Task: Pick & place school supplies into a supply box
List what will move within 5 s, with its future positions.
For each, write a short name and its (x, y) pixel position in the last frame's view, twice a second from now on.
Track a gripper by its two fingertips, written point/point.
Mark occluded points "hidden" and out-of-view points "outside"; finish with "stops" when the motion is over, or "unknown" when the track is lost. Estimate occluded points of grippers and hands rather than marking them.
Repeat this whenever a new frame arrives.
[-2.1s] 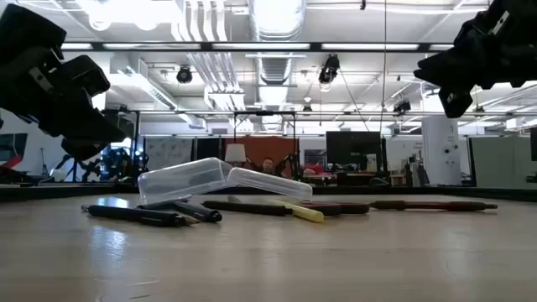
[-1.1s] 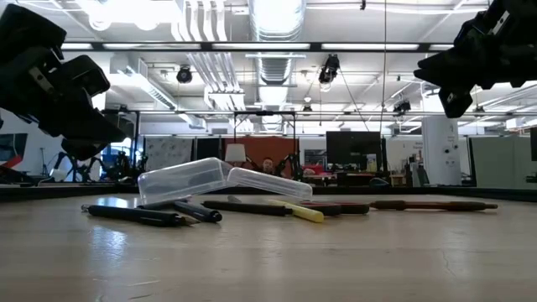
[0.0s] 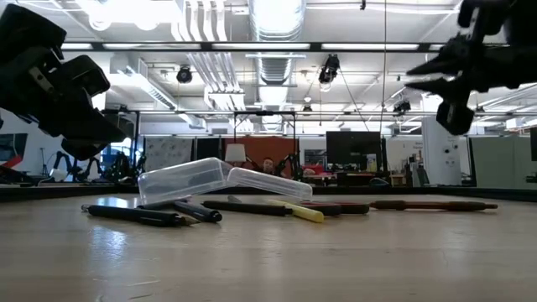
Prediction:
robot's left gripper: (119, 148)/(119, 148) (119, 148)/(119, 148) (119, 148)/(119, 148) (150, 108)/(150, 108) (151, 105)/(151, 105) (167, 76)/(167, 76) (185, 110)/(185, 110) (202, 136)/(202, 136) (187, 193)/(187, 193) (197, 186)/(197, 186) (197, 169)/(197, 169)
robot's right gripper: (405, 79)/(404, 86) (375, 92)/(377, 99) (414, 160)/(421, 164) (376, 148)/(379, 151) (334, 130)/(339, 134) (317, 153)/(321, 156) (288, 149)/(292, 151) (263, 174)/(266, 176) (253, 177)/(256, 179) (265, 178)/(268, 180) (252, 135)/(254, 139)

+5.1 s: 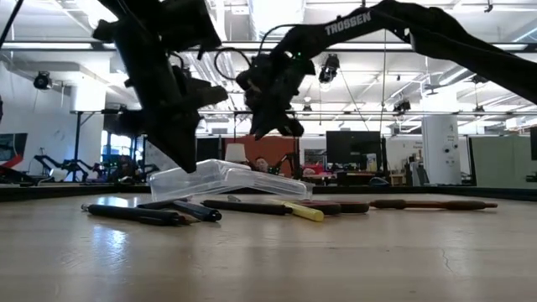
clear plastic supply box: (230, 181) (230, 181) (230, 181) (246, 180) (253, 181) (244, 161) (235, 141) (223, 153) (209, 174) (206, 177) (206, 179)
translucent purple pen: hidden hidden hidden hidden (180, 200) (169, 199) (158, 198) (145, 199) (133, 200) stops
robot's left gripper: (191, 166)/(191, 166) (206, 168)/(206, 168) (202, 180)/(202, 180) (212, 174)/(212, 174) (217, 169)/(217, 169) (212, 173)/(212, 173) (179, 174)/(179, 174) (143, 134)/(143, 134) (127, 127)/(127, 127) (133, 154)/(133, 154) (195, 130)/(195, 130)
robot's right gripper: (254, 138)/(257, 141) (267, 144)/(269, 146) (267, 167)/(270, 169) (267, 183)/(270, 185) (265, 183)/(268, 185) (232, 119)/(235, 122) (221, 105)/(224, 109) (200, 112)/(203, 117) (255, 153)/(258, 155) (272, 174)/(275, 175) (270, 181)/(273, 182)

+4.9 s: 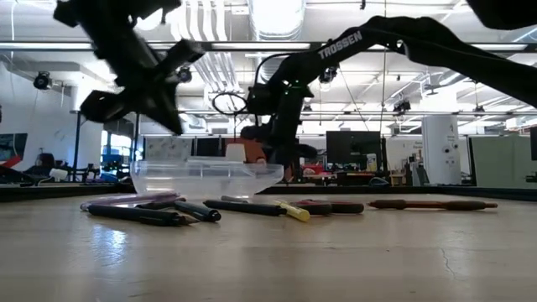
clear plastic supply box: (206, 179) (206, 180) (179, 179) (163, 179) (173, 175) (197, 175) (207, 177) stops
robot's left gripper: (185, 129)/(185, 129) (156, 187)/(156, 187) (72, 170)/(72, 170) (94, 134)/(94, 134) (59, 196)/(59, 196) (109, 181)/(109, 181) (118, 155)/(118, 155) (122, 148)/(122, 148) (106, 147)/(106, 147) (79, 150)/(79, 150) (54, 151)/(54, 151)
robot's right gripper: (270, 181)/(273, 182) (275, 182)/(278, 183) (273, 178)/(276, 179) (224, 137)/(226, 140) (228, 170)/(231, 173) (242, 171)/(245, 173) (250, 150)/(253, 152) (261, 147)/(263, 149) (298, 148)/(300, 148) (318, 141)/(323, 141) (340, 166)/(347, 166)

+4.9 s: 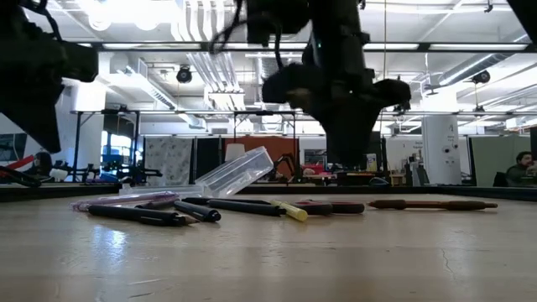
clear plastic supply box: (205, 176) (205, 176) (205, 176) (205, 176) (205, 176) (205, 176) (205, 177) (206, 178) (207, 179) (216, 179) (222, 177)
red and black scissors: (325, 207) (321, 207) (324, 207) (339, 207) (338, 207) (332, 181) (313, 146) (276, 157) (238, 169) (245, 192) (247, 195)
yellow highlighter: (289, 211) (277, 211) (267, 211) stops
dark grey pen: (245, 208) (233, 209) (223, 209) stops
robot's left gripper: (57, 149)/(57, 149) (50, 153)/(51, 153) (51, 153)/(52, 152) (51, 153)/(52, 152) (51, 153)/(52, 152) (51, 153)/(52, 153) (57, 152)/(58, 151) (69, 146)/(71, 145) (78, 143)/(80, 141) stops
robot's right gripper: (350, 166)/(355, 165) (325, 194)/(352, 193) (309, 206)/(337, 207) (322, 192)/(348, 190) (338, 236)/(358, 231) (340, 215)/(347, 214) (280, 102)/(286, 105) (218, 114)/(222, 117) (230, 165)/(236, 168) (235, 133)/(256, 144) (344, 118)/(356, 121)

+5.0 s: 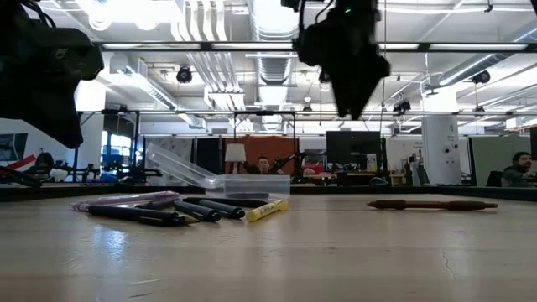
reddish-brown pen: (433, 206) (432, 205) (423, 202) (393, 191) (338, 189) (265, 192) (250, 192) stops
orange wooden pencil: (153, 216) (153, 216) (153, 216) (153, 216) (153, 216) (153, 216) (153, 216) (153, 216) (153, 216) (157, 216) (164, 216)
robot's left gripper: (78, 142)/(80, 140) (70, 124)/(70, 120) (71, 123)/(71, 120) (71, 123)/(71, 119) (79, 122)/(79, 119) (88, 110)/(88, 105) (103, 99)/(102, 94) (115, 86)/(111, 84) (123, 149)/(113, 150) (150, 167)/(134, 170) (154, 191)/(140, 196)
robot's right gripper: (344, 118)/(356, 121) (431, 184)/(431, 178) (428, 215)/(430, 210) (426, 215)/(426, 215) (238, 114)/(239, 115) (240, 154)/(248, 159) (232, 103)/(246, 109) (305, 88)/(314, 91) (361, 71)/(381, 73) (448, 28)/(479, 36) (447, 42)/(474, 50)

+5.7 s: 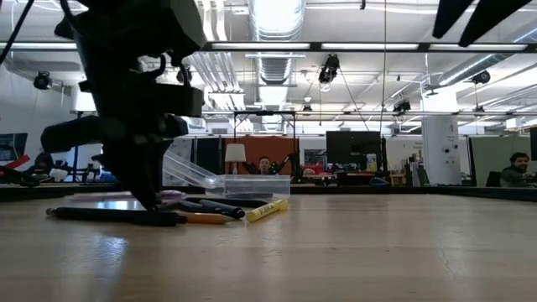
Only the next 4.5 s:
translucent purple pen: (126, 196) (191, 81) (236, 116) (245, 164) (247, 190) stops
green pen: hidden hidden hidden hidden hidden hidden hidden (446, 185) (305, 174) (250, 190)
robot's left gripper: (158, 200)/(157, 201) (213, 76)/(211, 75) (249, 111)/(247, 112) (255, 163)/(252, 165) (253, 136)/(247, 145) (257, 75)/(261, 66) (244, 63)/(249, 50) (143, 95)/(152, 90) (138, 81)/(142, 64) (108, 124)/(100, 105)
robot's right gripper: (437, 39)/(461, 46) (437, 24)/(458, 37) (429, 32)/(446, 50) (426, 39)/(446, 56) (508, 61)/(496, 76) outside outside (367, 147)/(367, 147) (244, 133)/(247, 136) (248, 130)/(256, 136)

